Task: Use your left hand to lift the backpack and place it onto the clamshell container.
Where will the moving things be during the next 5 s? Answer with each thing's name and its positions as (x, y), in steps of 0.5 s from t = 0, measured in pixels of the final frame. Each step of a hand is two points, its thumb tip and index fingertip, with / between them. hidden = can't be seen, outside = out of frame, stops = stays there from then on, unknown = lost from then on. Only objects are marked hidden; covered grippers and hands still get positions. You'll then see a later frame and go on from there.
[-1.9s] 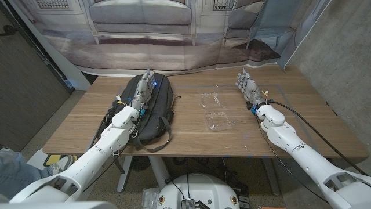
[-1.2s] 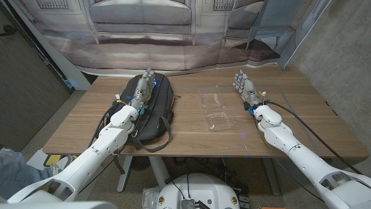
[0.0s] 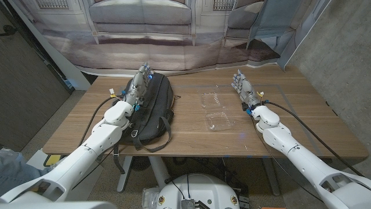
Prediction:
left robot hand: (146, 62)/(150, 67) (143, 62)/(146, 66) (142, 61)/(143, 65) (142, 60)/(141, 64) (141, 59)/(139, 63) (143, 59)/(138, 60) (144, 57)/(138, 59) (146, 56)/(139, 56) stops

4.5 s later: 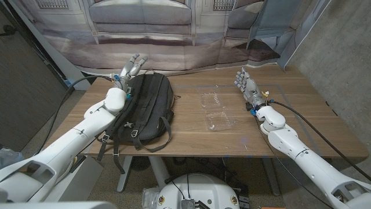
left robot hand: (147, 57)/(139, 55) (148, 58)/(139, 54) (149, 59)/(140, 54) (150, 60)/(141, 54) (152, 61)/(142, 54) (154, 62)/(143, 55) (157, 62)/(146, 55) (158, 64)/(147, 56) (161, 67)/(150, 58) (162, 69)/(150, 59) (163, 71)/(151, 61)

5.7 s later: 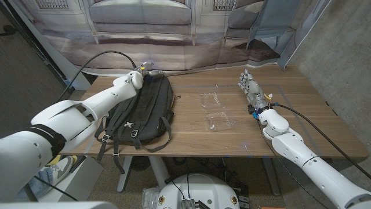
left robot hand: (164, 73)/(153, 63) (165, 75)/(155, 66) (163, 77)/(155, 69) (161, 78)/(156, 69) (160, 79)/(156, 69) (159, 79)/(159, 69) (159, 78)/(161, 71) (159, 77)/(163, 72) (159, 77)/(164, 73) (159, 76)/(164, 72) (158, 73)/(162, 69)

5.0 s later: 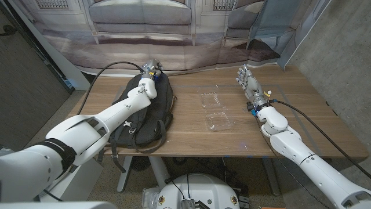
black backpack: (144, 108) (144, 107) (145, 106) (145, 106) (145, 105) (144, 105) (145, 103) (146, 102) (146, 102) (146, 102) (147, 99)
left robot hand: (158, 73)/(162, 69) (158, 70)/(163, 65) (158, 67)/(163, 61) (158, 65)/(164, 59) (157, 63)/(163, 57) (156, 61)/(161, 55) (155, 59)/(161, 52) (154, 56)/(160, 48) (152, 54)/(159, 46) (151, 53)/(158, 45) (151, 49)/(158, 41)
right robot hand: (245, 64)/(240, 69) (246, 64)/(241, 68) (247, 63)/(241, 67) (247, 63)/(241, 67) (246, 63)/(240, 67) (245, 63)/(239, 66) (242, 64)/(236, 68) (239, 66)/(232, 70) stops

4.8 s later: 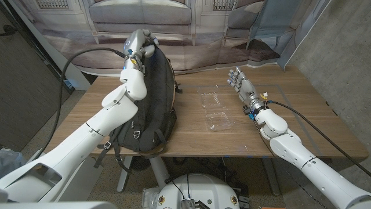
black backpack: (146, 100) (150, 97) (152, 95) (155, 92) (157, 89) (160, 86) (163, 82) (167, 77) (171, 73) (174, 68) (176, 64)
left robot hand: (151, 51)/(158, 43) (151, 46)/(158, 38) (152, 44)/(160, 36) (152, 39)/(159, 31) (152, 35)/(159, 27) (153, 31)/(160, 24) (154, 27)/(162, 20) (157, 22)/(165, 15) (158, 18)/(167, 10) (159, 12)/(167, 5) (162, 7)/(170, 1)

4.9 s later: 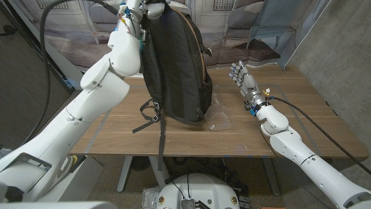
black backpack: (176, 64) (178, 63) (183, 61) (187, 60) (193, 60) (198, 60) (201, 61) (204, 62) (207, 63) (210, 64) (210, 69)
left robot hand: (161, 8)/(169, 2) (165, 4)/(172, 0) (169, 2)/(177, 0) (174, 0)/(181, 0) (181, 0)/(188, 0) (188, 0)/(195, 0) (194, 0)/(201, 0) (200, 1)/(207, 0) (206, 1)/(213, 0) (210, 4)/(217, 0) (209, 10)/(216, 2)
right robot hand: (240, 61)/(233, 64) (241, 60)/(234, 64) (242, 60)/(234, 64) (243, 60)/(235, 63) (243, 60)/(236, 64) (245, 62)/(237, 65) (246, 63)/(239, 67) (247, 64)/(240, 68) stops

